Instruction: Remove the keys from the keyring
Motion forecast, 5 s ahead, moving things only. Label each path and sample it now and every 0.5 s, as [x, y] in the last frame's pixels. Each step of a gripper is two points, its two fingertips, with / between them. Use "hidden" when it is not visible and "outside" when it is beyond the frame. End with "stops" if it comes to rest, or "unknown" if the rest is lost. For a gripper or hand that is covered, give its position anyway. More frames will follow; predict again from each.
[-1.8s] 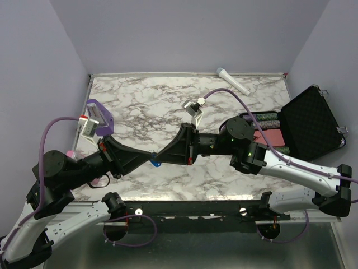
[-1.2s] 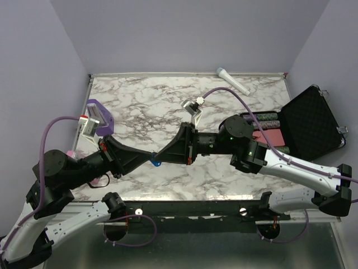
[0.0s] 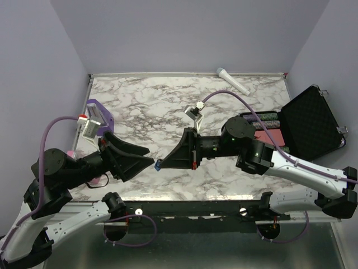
blue key tag: [158, 166] [156, 166] [155, 167] [153, 169] [152, 176] [154, 181] [153, 182] [155, 172] [150, 167] stops
small metal keyring: [159, 162] [158, 163] [158, 163] [157, 165] [159, 172] [160, 179] [159, 178] [158, 170] [155, 163] stops
robot's left gripper: [149, 150]/[153, 159] [154, 152]/[157, 158] [157, 155]/[158, 158] [159, 159]/[159, 159] [161, 167]/[161, 167] [164, 175]/[164, 175] [163, 163]/[165, 170] [148, 154]/[152, 161] [144, 152]/[147, 159] [148, 149]/[149, 155] [153, 151]/[153, 153]
robot's right gripper: [160, 164]/[160, 164] [159, 166]/[159, 166] [158, 165]/[158, 165] [157, 165]/[157, 165] [159, 171]/[159, 171] [161, 179]/[161, 179] [161, 177]/[161, 177] [159, 172]/[159, 172] [155, 164]/[155, 164] stops

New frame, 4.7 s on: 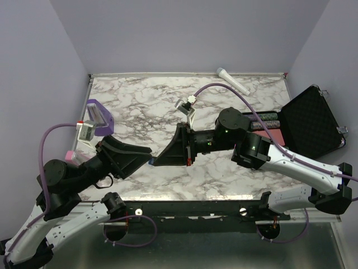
blue key tag: [152, 161] [151, 165] [151, 169] [153, 175] [157, 178] [158, 179] [158, 179] [154, 178] [153, 176] [154, 175] [156, 179]
small metal keyring: [154, 159] [154, 162] [155, 165] [156, 171] [159, 176] [159, 178] [159, 179] [157, 175] [156, 173] [155, 172] [156, 175]
robot's left gripper: [151, 149]/[151, 154] [153, 152]/[153, 153] [155, 157]/[155, 157] [159, 165]/[159, 165] [162, 174]/[162, 174] [163, 177]/[163, 177] [161, 166]/[163, 172] [153, 159]/[158, 168] [144, 158]/[150, 169] [142, 163]/[146, 170] [141, 164]/[142, 173]
robot's right gripper: [154, 162]/[154, 162] [154, 162]/[154, 162] [154, 163]/[154, 163] [157, 170]/[157, 170] [161, 178]/[161, 178] [162, 181]/[162, 181] [161, 179]/[161, 179] [158, 176]/[158, 176] [157, 175]/[157, 175] [157, 174]/[157, 174] [162, 183]/[162, 183]

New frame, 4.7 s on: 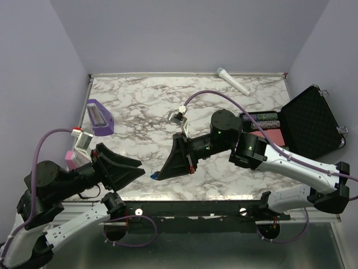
blue key tag: [154, 176] [156, 181] [158, 185] stops
small metal keyring: [154, 173] [156, 177] [158, 180] stops
robot's left gripper: [141, 162]/[144, 170] [145, 167]/[146, 175] [149, 169]/[150, 176] [155, 168]/[155, 172] [157, 171]/[158, 175] [158, 175]/[158, 177] [159, 175]/[159, 177] [157, 169]/[158, 172] [158, 170]/[158, 172] [159, 167]/[160, 175] [157, 169]/[158, 175]
robot's right gripper: [158, 177]/[158, 177] [162, 184]/[162, 184] stops

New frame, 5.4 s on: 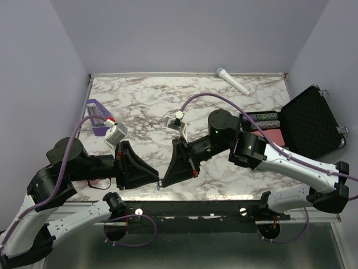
blue key tag: [158, 186] [157, 185] [152, 175] [146, 165] [144, 160] [145, 165] [149, 177] [155, 184] stops
small metal keyring: [160, 182] [159, 179] [154, 170] [148, 160] [145, 157] [145, 162] [149, 174] [155, 179] [157, 180] stops
robot's left gripper: [159, 174]/[159, 178] [158, 174]/[158, 174] [153, 163]/[153, 163] [144, 151]/[144, 151] [140, 147]/[140, 147] [129, 143]/[132, 144] [120, 151]/[125, 163] [146, 165]/[148, 180] [156, 169]/[158, 179] [158, 171]/[159, 178] [158, 177]/[158, 178]
robot's right gripper: [162, 184]/[162, 184] [161, 183]/[161, 183] [155, 173]/[155, 173] [149, 163]/[149, 163] [145, 159]/[145, 159] [147, 164]/[147, 164] [153, 176]/[153, 176] [159, 183]/[159, 183] stops

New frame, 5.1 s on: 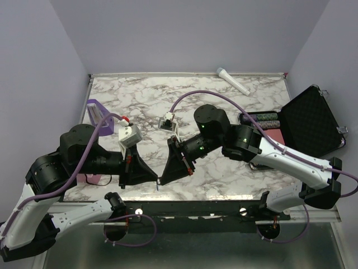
blue key tag: [157, 186] [156, 177] [154, 168] [153, 162] [144, 164] [134, 167] [124, 169] [126, 171] [127, 172] [131, 170] [139, 166]
small metal keyring: [159, 180] [158, 177] [156, 173] [156, 171] hidden hidden hidden hidden hidden [163, 148] [159, 150]
robot's left gripper: [158, 178]/[158, 178] [158, 172]/[158, 172] [151, 160]/[151, 160] [151, 154]/[151, 154] [144, 150]/[144, 150] [130, 155]/[130, 155] [121, 163]/[121, 163] [116, 167]/[116, 167] [124, 166]/[124, 166] [125, 165]/[125, 165] [135, 161]/[135, 161]
robot's right gripper: [161, 182]/[161, 182] [161, 179]/[161, 179] [158, 174]/[158, 174] [158, 173]/[158, 173] [162, 161]/[162, 161] [172, 150]/[172, 150] [175, 160]/[175, 160] [173, 154]/[173, 154] [171, 137]/[179, 134] [175, 146]/[186, 142] [179, 151]/[196, 147]

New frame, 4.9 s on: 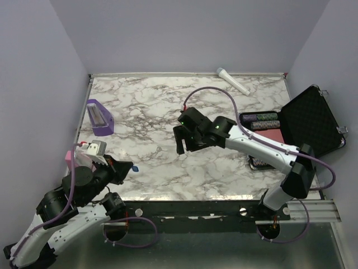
blue key tag: [135, 168] [155, 160] [170, 160] [184, 163] [189, 164] stops
robot's left gripper: [132, 163]/[132, 163] [153, 154]/[153, 154] [170, 145]/[170, 145] [171, 138]/[184, 140] [157, 138]/[174, 142] [137, 147]/[155, 152] [120, 155]/[139, 159] [117, 156]/[135, 158] [115, 156]/[133, 157] stops
robot's right gripper: [178, 151]/[194, 146] [185, 148]/[204, 145] [192, 146]/[211, 144] [195, 147]/[214, 145] [197, 148]/[216, 147] [198, 147]/[217, 145] [198, 141]/[218, 136] [208, 132]/[229, 126] [229, 127]/[249, 126] [239, 126]/[258, 129] [244, 125]/[262, 128]

